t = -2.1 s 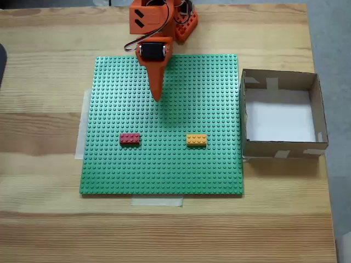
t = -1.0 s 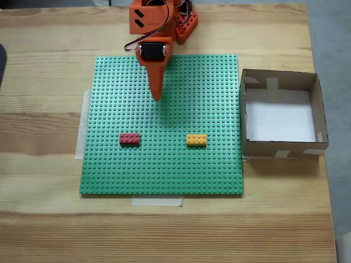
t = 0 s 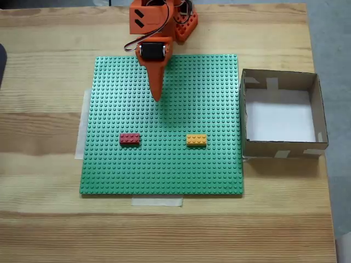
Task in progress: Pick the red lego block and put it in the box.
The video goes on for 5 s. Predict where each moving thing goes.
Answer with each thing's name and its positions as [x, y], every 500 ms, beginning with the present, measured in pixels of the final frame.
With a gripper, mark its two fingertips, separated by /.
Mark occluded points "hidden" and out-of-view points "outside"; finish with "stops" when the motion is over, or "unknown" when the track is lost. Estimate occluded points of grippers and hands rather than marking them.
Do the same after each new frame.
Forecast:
orange robot gripper: [157, 101]/[157, 99] [157, 101]/[157, 99] [157, 101]/[157, 99] [157, 101]/[157, 99] [157, 101]/[157, 99] [156, 101]/[157, 98] [155, 99]/[155, 97] [149, 97]/[150, 94] [138, 105]/[139, 102] [134, 120]/[135, 112] [130, 133]/[131, 121]

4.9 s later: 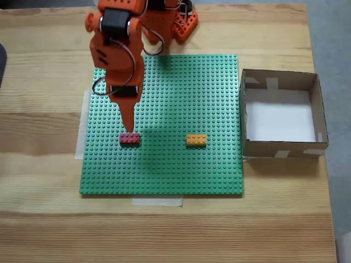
red lego block: [129, 139] [129, 139] [129, 139] [129, 139] [129, 139] [129, 139] [130, 138] [130, 137] [130, 135] [135, 125] [169, 114]
orange robot gripper: [130, 132]/[131, 121] [130, 138]/[131, 124] [130, 144]/[131, 127] [130, 148]/[131, 130] [129, 153]/[131, 133] [129, 157]/[131, 133] [129, 155]/[130, 133] [128, 147]/[130, 134] [127, 144]/[130, 131] [132, 133]/[135, 121] [167, 123]/[168, 111]

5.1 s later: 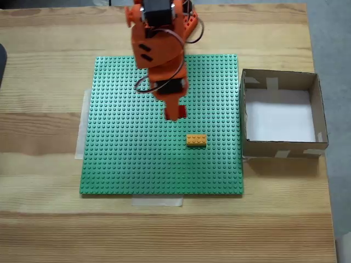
red lego block: [175, 112] [224, 103] [244, 102] [265, 101] [286, 100] [287, 110] [286, 115] [289, 125] stops
orange robot gripper: [174, 121]/[175, 108] [224, 110]/[222, 99] [246, 108]/[242, 98] [268, 106]/[262, 98] [291, 105]/[281, 97] [291, 115]/[281, 108] [291, 120]/[281, 113] [296, 115]/[283, 110] [276, 105]/[268, 100] [244, 93]/[241, 89] [204, 90]/[203, 87]

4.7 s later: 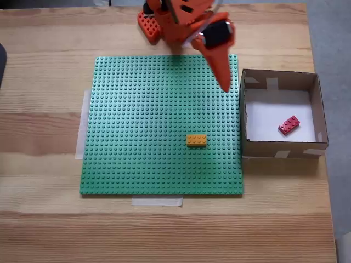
orange robot gripper: [227, 92]/[225, 89] [189, 88]/[188, 86] [164, 88]/[164, 86] [160, 96]/[160, 94] [160, 102]/[160, 100] stops

